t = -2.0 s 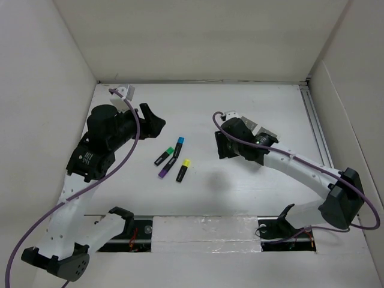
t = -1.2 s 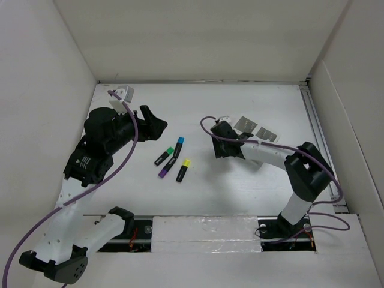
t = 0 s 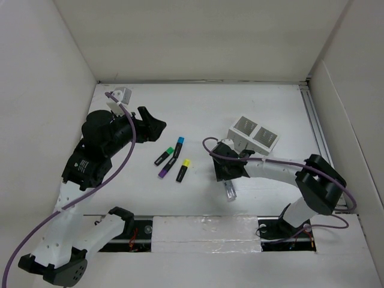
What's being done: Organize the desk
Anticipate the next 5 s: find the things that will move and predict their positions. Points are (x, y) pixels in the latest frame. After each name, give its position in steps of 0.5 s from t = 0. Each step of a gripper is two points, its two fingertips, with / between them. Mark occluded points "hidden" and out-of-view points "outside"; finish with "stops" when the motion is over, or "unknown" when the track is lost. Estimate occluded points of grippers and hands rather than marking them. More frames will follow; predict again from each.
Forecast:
clear spray bottle with blue cap: (229, 188) (229, 188) (235, 143) (267, 125) (266, 134) (261, 135) hidden (261, 135) stops
yellow-capped highlighter: (183, 170) (183, 170) (183, 170) (183, 170) (183, 170) (183, 170) (183, 170) (183, 170) (184, 170) (200, 154) (244, 107)
robot's left gripper: (149, 122)/(164, 122) (149, 121)/(164, 122) (150, 121)/(165, 122) (154, 123)/(168, 123) (155, 124)/(169, 125) (156, 126)/(170, 126) (152, 125)/(160, 125) (151, 129)/(153, 129) (151, 134)/(155, 133) (152, 133)/(157, 132) (159, 131)/(163, 130)
robot's right gripper: (220, 176)/(231, 174) (222, 176)/(229, 175) (228, 134)/(236, 135) (274, 107)/(282, 111) (275, 116)/(282, 120) (267, 119)/(283, 127) (229, 133)/(229, 133) (181, 172)/(196, 168) (180, 164)/(191, 163) (189, 164)/(195, 163) (243, 95)/(250, 97)

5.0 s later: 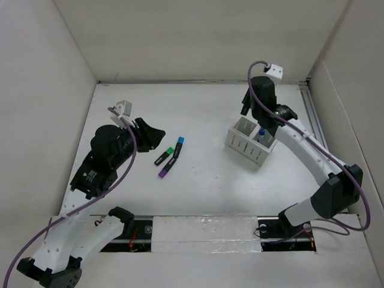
yellow-capped highlighter: (247, 104) hidden hidden (248, 133) (248, 133) (248, 133) (248, 133) (248, 133) (248, 133) hidden (248, 133)
blue-capped highlighter: (178, 148) (178, 148) (178, 148) (178, 148) (178, 148) (183, 144) (195, 133) (244, 106) (244, 121) (240, 130) (239, 132)
robot's left gripper: (159, 131)/(163, 131) (155, 135)/(161, 133) (155, 136)/(162, 134) (147, 129)/(155, 128) (145, 134)/(152, 134) (147, 142)/(154, 141) (152, 141)/(159, 141) (167, 143)/(173, 143) (167, 135)/(174, 134) (163, 132)/(171, 132) (152, 114)/(161, 114)
robot's right gripper: (247, 93)/(254, 95) (251, 100)/(257, 101) (246, 112)/(257, 115) (215, 118)/(215, 118) (177, 139)/(190, 137) (180, 141)/(186, 141) (193, 129)/(199, 129) (251, 96)/(258, 98) (250, 105)/(256, 106) (240, 117)/(256, 118) (201, 140)/(202, 140)

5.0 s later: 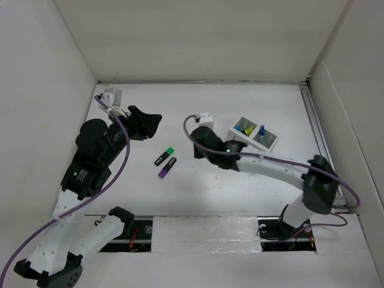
purple-capped highlighter: (167, 167) (168, 167) (173, 169) (185, 172) (194, 167) (222, 122) (248, 109) hidden hidden (242, 128) (242, 128)
robot's left gripper: (151, 114)/(160, 114) (155, 120)/(163, 121) (157, 124)/(165, 125) (158, 125)/(166, 126) (157, 125)/(165, 126) (161, 124)/(169, 124) (173, 110)/(181, 110) (185, 119)/(195, 122) (171, 115)/(182, 116) (151, 119)/(162, 120) (165, 133)/(175, 137)
robot's right gripper: (195, 145)/(197, 145) (165, 164)/(178, 160) (165, 165)/(176, 163) (186, 171)/(197, 170) (191, 165)/(196, 164) (230, 106)/(236, 107) (251, 100)/(257, 101) (247, 115)/(254, 116) (233, 118)/(233, 118) (167, 145)/(181, 142) (161, 152)/(174, 152)

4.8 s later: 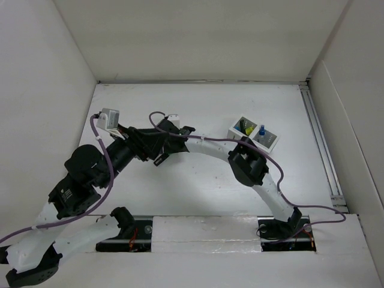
green-capped highlighter: (164, 156) (164, 161) (170, 165) (172, 165) (186, 170) (241, 116) (255, 117) (246, 115) (245, 119) hidden (246, 127)
robot's left gripper: (159, 129)/(169, 131) (162, 133)/(172, 138) (159, 135)/(169, 142) (159, 135)/(170, 141) (165, 137)/(176, 143) (179, 132)/(194, 138) (197, 116)/(217, 120) (197, 114)/(218, 117) (194, 114)/(216, 117) (191, 116)/(213, 117) (174, 121)/(196, 123)
robot's right gripper: (162, 149)/(178, 147) (161, 158)/(177, 158) (162, 163)/(178, 162) (170, 156)/(180, 155) (183, 160)/(189, 160) (239, 103)/(245, 105) (258, 104)/(264, 106) (247, 103)/(253, 104) (247, 113)/(253, 114) (238, 109)/(252, 111) (232, 131)/(232, 131)

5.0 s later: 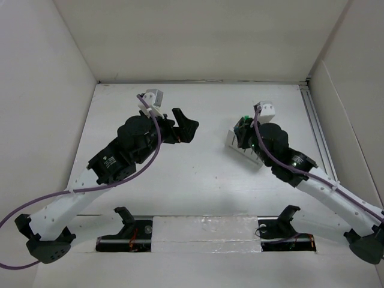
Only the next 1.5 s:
robot's left gripper: (176, 121)/(197, 122) (160, 138)/(181, 139) (152, 143)/(170, 138) (151, 142)/(170, 135)
robot's right gripper: (236, 127)/(236, 127) (206, 186)/(211, 180) (210, 204)/(217, 191) (218, 204)/(225, 190)

